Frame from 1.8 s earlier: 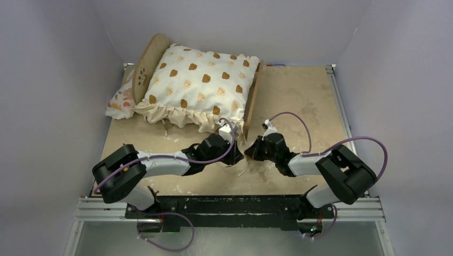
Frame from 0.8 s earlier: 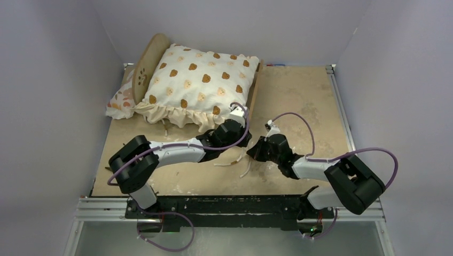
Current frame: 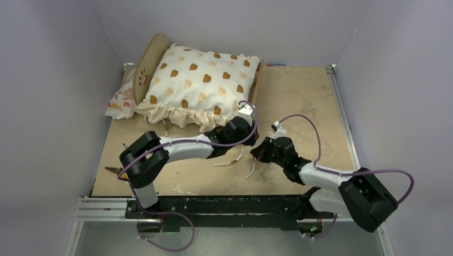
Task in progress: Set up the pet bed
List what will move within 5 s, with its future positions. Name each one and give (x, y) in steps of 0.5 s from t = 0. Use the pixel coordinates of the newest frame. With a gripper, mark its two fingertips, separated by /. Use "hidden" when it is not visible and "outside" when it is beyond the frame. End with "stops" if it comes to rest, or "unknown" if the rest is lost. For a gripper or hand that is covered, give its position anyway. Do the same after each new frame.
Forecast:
robot's left gripper: (252, 133)/(258, 135) (244, 131)/(251, 133) (242, 145)/(245, 146) (269, 130)/(270, 130) (275, 129)/(276, 130) (263, 140)/(269, 143) (237, 153)/(244, 156) (238, 160)/(245, 163) (248, 163)/(249, 164) (234, 156)/(239, 158) (243, 166)/(249, 172)
robot's right gripper: (251, 152)/(251, 152) (251, 152)/(251, 152) (251, 152)/(251, 152) (250, 153)/(250, 153) (251, 156)/(251, 156) (253, 159)/(253, 159) (254, 159)/(261, 160) (256, 154)/(264, 155) (256, 154)/(264, 155) (255, 156)/(262, 157) (257, 151)/(264, 152)

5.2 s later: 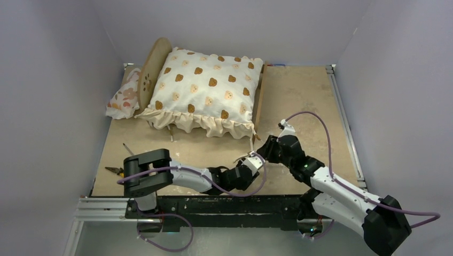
robot's left gripper: (246, 172)/(252, 178) (249, 173)/(255, 179) (254, 173)/(260, 180) (255, 176)/(256, 177) (250, 158)/(250, 159) (248, 149)/(249, 149) (250, 143)/(250, 143) (249, 142)/(250, 143) (250, 145)/(251, 146) (253, 147)/(254, 148) (255, 150)/(255, 151)
robot's right gripper: (258, 151)/(265, 151) (258, 149)/(265, 150) (260, 146)/(268, 148) (260, 146)/(268, 148) (259, 143)/(267, 144) (264, 135)/(274, 137) (257, 134)/(270, 136) (250, 139)/(262, 139) (250, 143)/(257, 143) (248, 143)/(253, 144) (249, 146)/(250, 146)

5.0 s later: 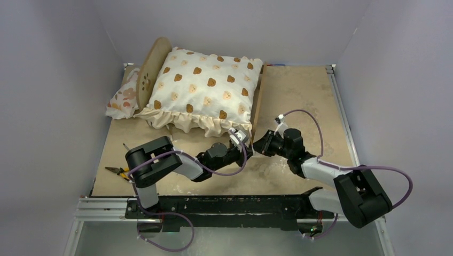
robot's left gripper: (255, 150)/(255, 151) (248, 147)/(254, 153) (236, 142)/(244, 151) (234, 138)/(244, 142) (234, 140)/(244, 139) (236, 138)/(243, 137) (234, 140)/(235, 139) (220, 144)/(221, 144) (209, 149)/(210, 149) (216, 160)/(223, 160) (219, 145)/(232, 151)
robot's right gripper: (249, 146)/(250, 146) (250, 148)/(250, 148) (251, 150)/(251, 150) (252, 150)/(252, 150) (251, 151)/(251, 151) (250, 150)/(250, 150) (251, 147)/(251, 147) (258, 144)/(258, 144) (264, 140)/(264, 140) stops

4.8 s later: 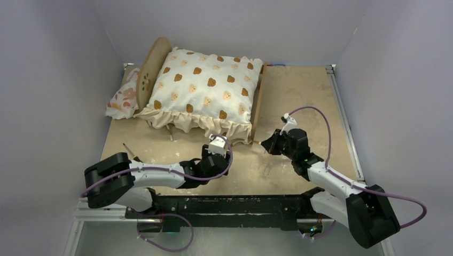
robot's left gripper: (215, 156)/(228, 161) (224, 144)/(235, 150) (235, 145)/(235, 145) (228, 156)/(228, 157) (236, 162)/(237, 162) (231, 158)/(232, 158) (224, 162)/(225, 162) (240, 165)/(241, 165) (248, 167)/(250, 168) (251, 168)/(258, 172) (213, 135)/(228, 138)
robot's right gripper: (262, 143)/(262, 143) (261, 142)/(261, 142) (262, 140)/(262, 140) (263, 125)/(263, 125) (265, 112)/(265, 112) (266, 100)/(266, 100) (267, 101)/(267, 101) (274, 97)/(274, 97) (278, 105)/(278, 105) (271, 145)/(274, 146) (257, 136)/(263, 136)

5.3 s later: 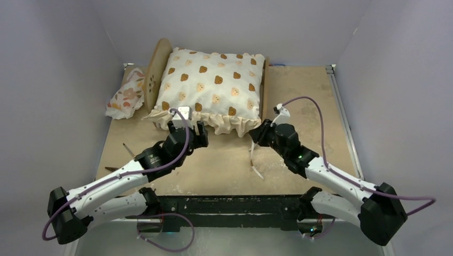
robot's left gripper: (190, 130)/(207, 131) (181, 135)/(199, 134) (181, 134)/(198, 134) (180, 135)/(198, 135) (177, 137)/(195, 136) (176, 138)/(195, 136) (187, 133)/(205, 130) (211, 126)/(225, 126) (221, 133)/(226, 133) (207, 137)/(219, 137) (191, 133)/(204, 131)
robot's right gripper: (250, 131)/(254, 131) (251, 128)/(254, 129) (252, 128)/(252, 128) (255, 125)/(255, 125) (267, 126)/(267, 126) (271, 130)/(274, 130) (263, 128)/(269, 128) (268, 127)/(275, 128) (265, 116)/(276, 117) (261, 91)/(275, 95) (264, 105)/(265, 106)

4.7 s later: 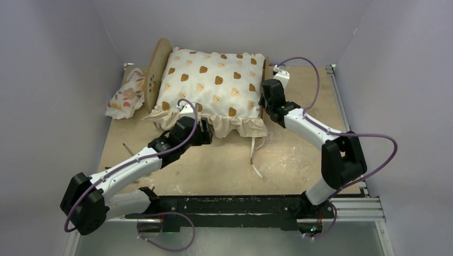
wooden pet bed frame: (207, 88) (204, 99) (203, 104) (203, 105) (218, 104) (234, 99) (222, 101) (219, 102) (215, 103) (221, 101) (229, 97)
bear-print ruffled mattress with ties: (210, 91) (207, 103) (206, 109) (206, 110) (218, 105) (233, 97) (224, 101) (220, 102) (216, 103) (220, 101) (227, 98)
robot's left gripper: (198, 134)/(212, 133) (180, 139)/(193, 135) (167, 147)/(181, 139) (166, 153)/(178, 144) (172, 141)/(183, 134) (178, 112)/(190, 109) (148, 95)/(166, 88) (146, 121)/(165, 109) (159, 139)/(176, 129) (162, 141)/(178, 132) (159, 135)/(176, 126)
robot's right gripper: (264, 97)/(270, 98) (252, 126)/(259, 127) (272, 64)/(287, 66) (254, 80)/(265, 77) (268, 98)/(278, 97) (275, 117)/(286, 119) (242, 141)/(251, 141) (228, 134)/(242, 128) (262, 69)/(280, 65) (266, 66)/(270, 64) (281, 85)/(282, 84)

